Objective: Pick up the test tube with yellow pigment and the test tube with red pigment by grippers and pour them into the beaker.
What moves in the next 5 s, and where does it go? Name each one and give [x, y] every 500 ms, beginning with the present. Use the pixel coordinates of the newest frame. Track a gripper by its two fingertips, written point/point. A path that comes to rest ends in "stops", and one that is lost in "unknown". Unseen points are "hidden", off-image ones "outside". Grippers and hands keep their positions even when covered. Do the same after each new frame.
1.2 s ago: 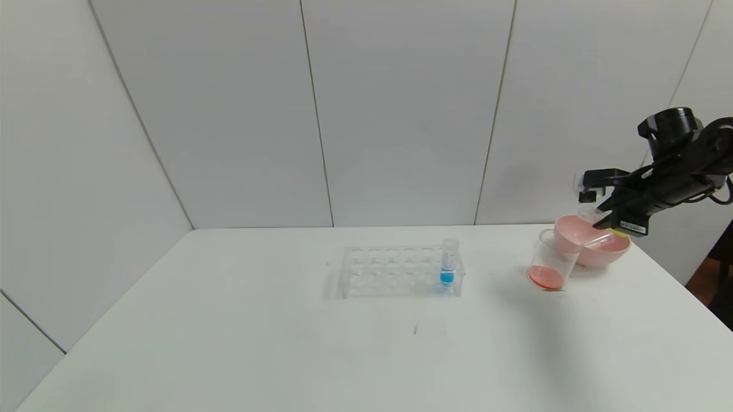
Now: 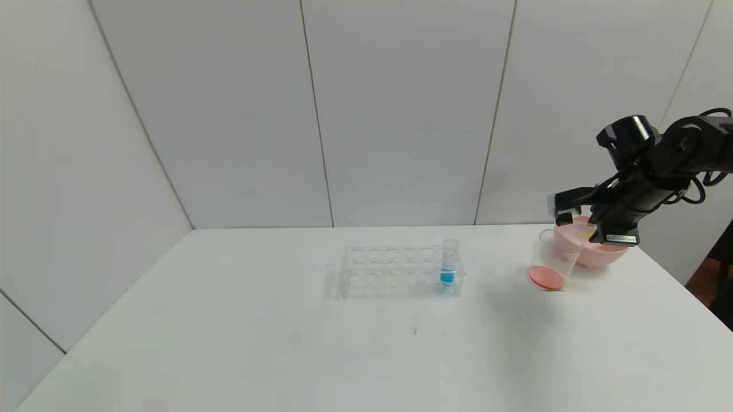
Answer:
clear test tube for yellow pigment: [599, 235] [601, 238] [605, 236] [608, 233] [611, 229] [611, 225] [596, 225] [577, 216] [624, 179] [648, 152] [631, 176]
robot's right gripper: [591, 239]/[590, 227] [593, 242]/[591, 230] [596, 240]/[593, 228] [600, 236]/[596, 224] [602, 233]/[598, 220] [603, 230]/[599, 217] [579, 239]/[580, 227] [559, 210]/[566, 204] [623, 168]/[631, 165] [644, 143]/[654, 144] [626, 171]/[638, 172]

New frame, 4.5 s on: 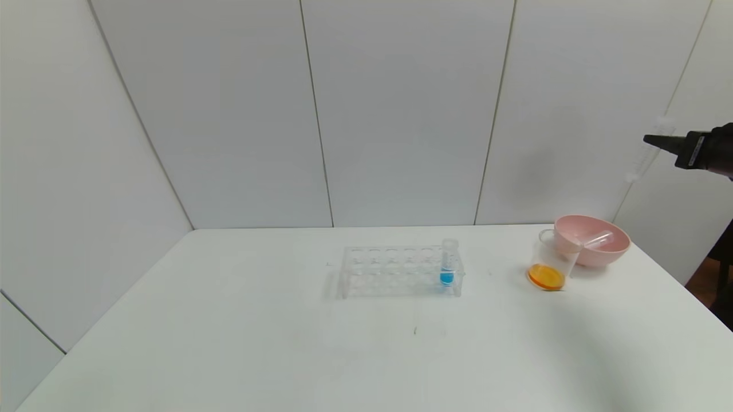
clear test tube for yellow pigment: [649, 150] [632, 175] [614, 200] [596, 222] [576, 238] stops
robot's right gripper: [644, 141]/[655, 141] [628, 169]/[640, 169] [606, 200]/[617, 202] [601, 208]/[612, 210] [589, 208]/[616, 211] [585, 200]/[621, 204] [567, 197]/[607, 200] [597, 200]/[644, 199] [707, 233]/outside outside outside

